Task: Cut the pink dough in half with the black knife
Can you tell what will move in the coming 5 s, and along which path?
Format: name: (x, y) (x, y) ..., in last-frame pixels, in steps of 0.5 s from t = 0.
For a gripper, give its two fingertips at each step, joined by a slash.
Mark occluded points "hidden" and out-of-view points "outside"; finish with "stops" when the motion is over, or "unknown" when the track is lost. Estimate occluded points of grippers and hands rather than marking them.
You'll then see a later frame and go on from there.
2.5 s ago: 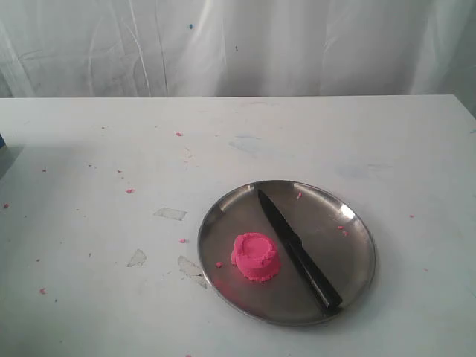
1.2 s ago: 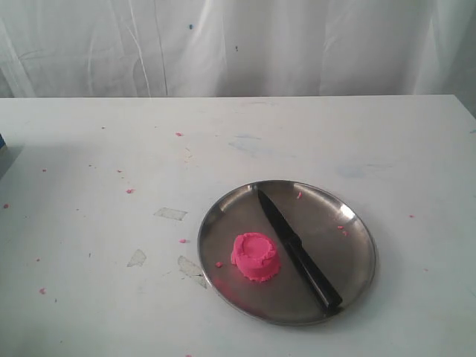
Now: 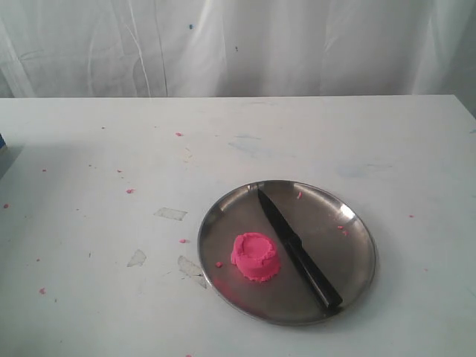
black knife: (299, 249) (299, 249) (299, 249) (299, 249) (299, 249) (289, 250) (300, 231) (341, 269) (339, 271) stops
robot's right gripper: outside (429, 162)/(429, 162) (330, 234)/(330, 234) (303, 273)/(326, 255) (301, 284)/(324, 267) (305, 285)/(318, 274) (320, 258)/(333, 246) (366, 304)/(379, 290) (363, 309)/(377, 294) (361, 309)/(376, 292) (335, 289)/(350, 271)

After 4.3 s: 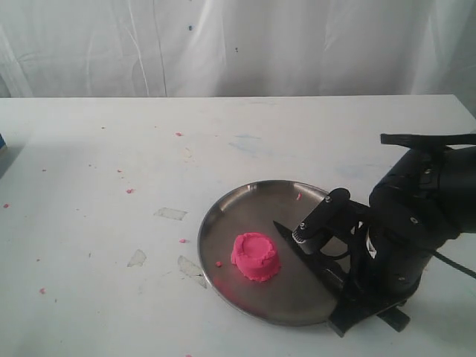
black knife: (337, 272) (337, 272) (337, 272) (337, 272) (337, 272) (337, 272) (337, 272) (334, 274) (329, 276) (327, 263) (339, 251)
robot's right gripper: (362, 309)/(376, 292) (351, 296)/(367, 280) (317, 317)/(326, 301) (385, 278)/(393, 266) (362, 321)/(366, 310) (357, 332)/(366, 301) (373, 321)/(383, 293) (378, 316)/(386, 296) (380, 315)/(386, 300) (378, 309)/(386, 295) (367, 301)/(379, 290)

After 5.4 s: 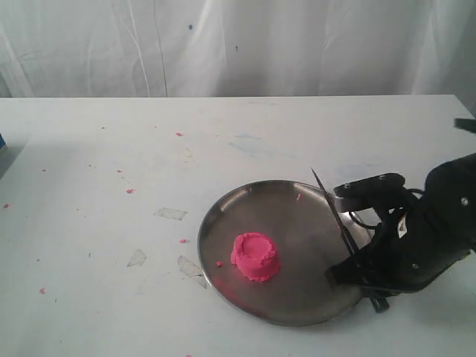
black knife: (348, 241) (334, 248) (322, 248) (315, 224) (312, 217) (312, 213) (312, 209) (295, 229) (347, 228) (352, 209) (354, 198)
robot's left gripper: outside outside outside outside outside outside outside (86, 208)/(88, 211) (186, 260)/(187, 263) (238, 246)/(240, 248) (150, 178)/(151, 181)
robot's right gripper: (361, 291)/(375, 288) (356, 287)/(368, 290) (331, 289)/(340, 294) (319, 266)/(327, 273) (315, 257)/(322, 265) (312, 249)/(319, 257) (311, 247)/(318, 255) (291, 279)/(301, 282) (366, 279)/(379, 276) (372, 251)/(385, 247) (370, 249)/(384, 246)

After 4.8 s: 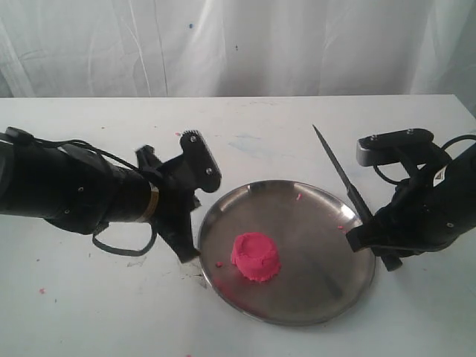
black knife: (355, 198) (354, 198) (353, 197) (353, 197) (353, 197) (353, 199) (345, 215) (327, 250) (321, 263) stops
pink dough: (256, 257) (256, 257) (256, 257) (256, 257) (267, 254) (286, 246) (288, 242) stops
robot's left gripper: (208, 208)/(209, 211) (189, 215)/(190, 218) (209, 226)/(210, 229) (230, 257)/(231, 260) (254, 241)/(254, 243) (272, 243)/(273, 246) (283, 170)/(284, 173) (293, 202)/(294, 205) (309, 200)/(310, 203) (303, 204)/(304, 206) (279, 183)/(280, 185)
robot's right gripper: (371, 250)/(384, 246) (370, 249)/(383, 246) (367, 249)/(380, 246) (365, 249)/(379, 246) (365, 249)/(378, 246) (365, 249)/(378, 246) (365, 273)/(379, 269) (357, 307)/(370, 300) (350, 315)/(361, 308) (348, 312)/(360, 305) (347, 310)/(359, 304)

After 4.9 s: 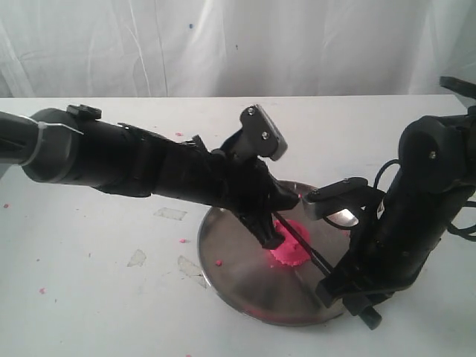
robot's left gripper: (289, 191)/(290, 194) (287, 172)/(288, 174) (289, 191)/(290, 192) (285, 192)/(286, 193) (283, 195)/(284, 197) (284, 217)/(285, 218) (291, 209)/(292, 211) stops

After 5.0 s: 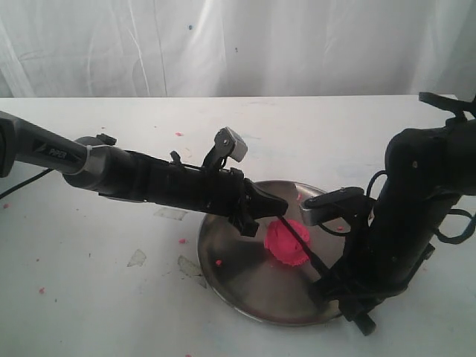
robot's left gripper: (288, 209)/(290, 210) (288, 209)/(289, 210) (288, 217)/(289, 218) (288, 219)/(289, 220) stops

